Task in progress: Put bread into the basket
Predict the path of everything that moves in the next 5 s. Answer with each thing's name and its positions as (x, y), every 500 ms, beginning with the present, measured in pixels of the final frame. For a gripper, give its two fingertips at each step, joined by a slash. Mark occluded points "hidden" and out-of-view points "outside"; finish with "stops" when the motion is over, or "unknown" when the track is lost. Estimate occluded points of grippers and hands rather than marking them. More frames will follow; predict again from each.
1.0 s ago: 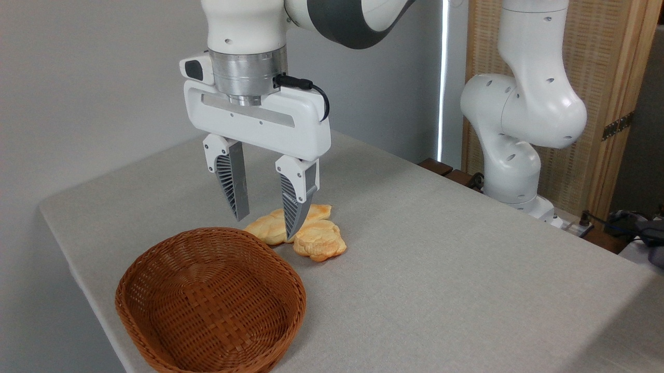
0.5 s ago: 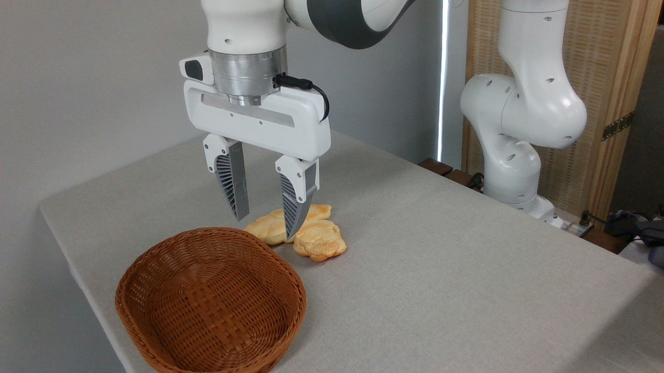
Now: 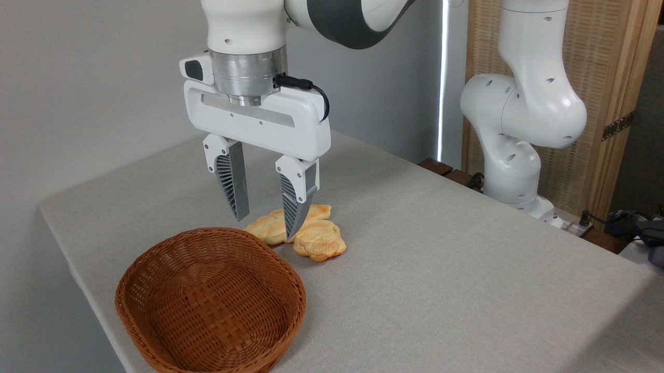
robot gripper: (243, 219)/(289, 238) (243, 220)/(289, 239) (243, 220)/(289, 239) (243, 220)/(289, 239) (243, 220)/(289, 239) (268, 215)/(305, 237) (293, 211)/(320, 236) (301, 216)/(322, 242) (303, 222)/(322, 249) (305, 228)/(324, 254) (308, 231)/(323, 252)

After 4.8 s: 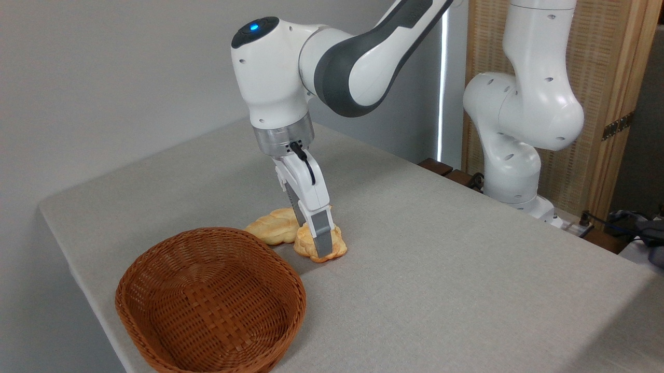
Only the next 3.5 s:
round golden bread roll: (321, 241) (320, 241) (297, 223) (256, 234) (241, 259) (229, 285) stops
robot gripper: (306, 229)/(325, 255) (310, 233)/(320, 248) (286, 211)/(297, 227) (248, 220)/(258, 238) (233, 246)/(244, 264) (223, 255)/(240, 281) (223, 242)/(246, 272) (224, 230)/(252, 259)

